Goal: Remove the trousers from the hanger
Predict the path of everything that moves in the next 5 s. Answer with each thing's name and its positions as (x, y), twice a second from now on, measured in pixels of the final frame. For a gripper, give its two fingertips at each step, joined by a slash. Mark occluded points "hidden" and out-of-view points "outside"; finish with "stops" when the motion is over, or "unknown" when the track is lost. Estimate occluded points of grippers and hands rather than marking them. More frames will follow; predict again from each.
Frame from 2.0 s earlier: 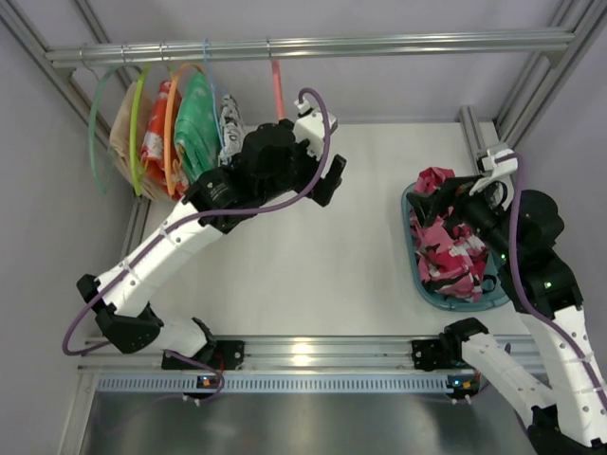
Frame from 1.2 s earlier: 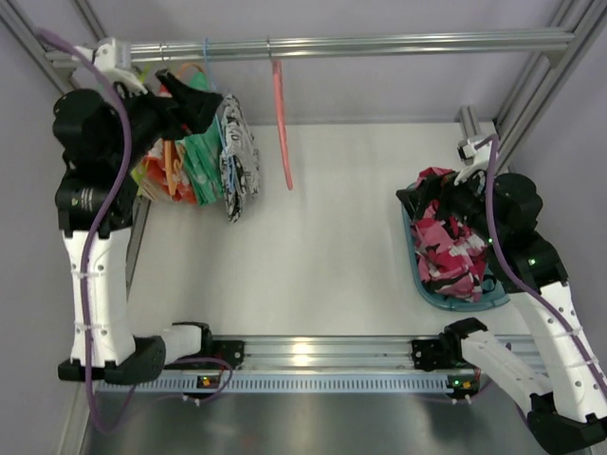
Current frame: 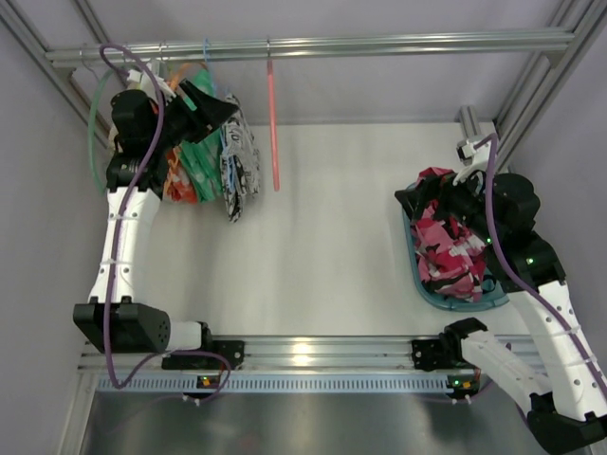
black-and-white newsprint trousers: (239, 157) (243, 149) (250, 125) (255, 188) (282, 258) (284, 251) (337, 225) (358, 206) (351, 193) (343, 181) (349, 175)
blue wire hanger: (220, 121) (224, 121) (219, 110) (230, 178) (244, 249) (251, 217) (318, 179) (354, 174) (356, 161) (357, 148) (361, 140)
robot's left gripper: (221, 117)/(236, 108) (232, 107)/(233, 107) (229, 90)/(229, 90) (237, 160)/(237, 159) (244, 241)/(244, 241) (248, 213)/(248, 214) (320, 172)/(321, 173) (361, 157)/(362, 157) (366, 141)/(366, 141) (356, 123)/(356, 123) (360, 125)/(361, 125)
robot's right gripper: (398, 191)/(431, 181) (400, 192)/(433, 182) (399, 192)/(432, 182) (398, 192)/(431, 182) (400, 190)/(433, 178) (398, 188)/(431, 175) (402, 184)/(436, 171) (408, 188)/(444, 174) (380, 203)/(410, 186) (357, 198)/(388, 179) (347, 189)/(378, 171)

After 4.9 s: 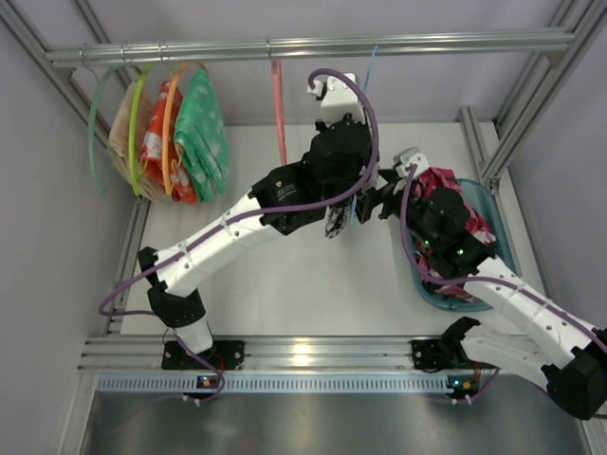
black-and-white newsprint trousers: (349, 175) (346, 174) (355, 175) (355, 166) (370, 149) (391, 134) (434, 127) (513, 176) (511, 204) (481, 221) (455, 235)
blue wire hanger: (360, 140) (362, 141) (363, 141) (366, 137) (359, 147) (348, 166) (341, 183) (338, 186) (337, 184) stops
robot's left gripper: (360, 125)/(360, 125) (362, 126)/(362, 126) (363, 126)/(364, 126) (365, 125)/(366, 125) (357, 129)/(358, 129) (344, 150)/(345, 150) (340, 171)/(341, 171) (339, 173)/(339, 173) (334, 171)/(335, 171) stops
robot's right gripper: (347, 191)/(377, 172) (356, 184)/(387, 167) (357, 183)/(388, 167) (365, 166)/(379, 160) (380, 142)/(381, 142) (402, 124)/(403, 124) (456, 100)/(457, 100) (554, 139)/(555, 140) (549, 211)/(550, 212) (468, 204)/(468, 204) (436, 201)/(463, 201)

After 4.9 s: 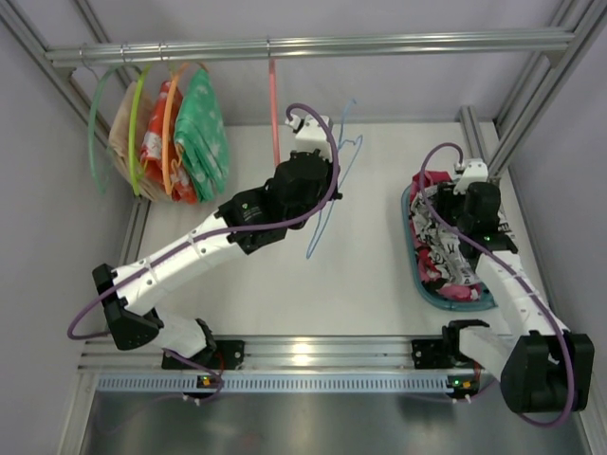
blue wire hanger: (335, 181) (340, 180) (351, 176) (353, 173) (352, 171) (351, 160) (331, 107) (336, 100) (331, 110) (324, 113) (320, 114)
robot's left gripper: (335, 168)/(336, 168) (336, 168)/(337, 168) (349, 165)/(350, 165) (353, 161)/(354, 161) (354, 160)/(355, 160) (353, 153)/(353, 153) (327, 91)/(328, 91) (330, 85)/(331, 85) (323, 102)/(323, 102) (305, 104)/(326, 100) (278, 113)/(319, 111)
robot's right gripper: (439, 201)/(459, 202) (438, 178)/(472, 172) (369, 196)/(385, 193) (349, 193)/(360, 191) (348, 195)/(356, 193) (355, 200)/(363, 196) (361, 193)/(372, 189) (363, 192)/(374, 187) (365, 193)/(377, 188) (366, 194)/(380, 189) (369, 189)/(391, 179)

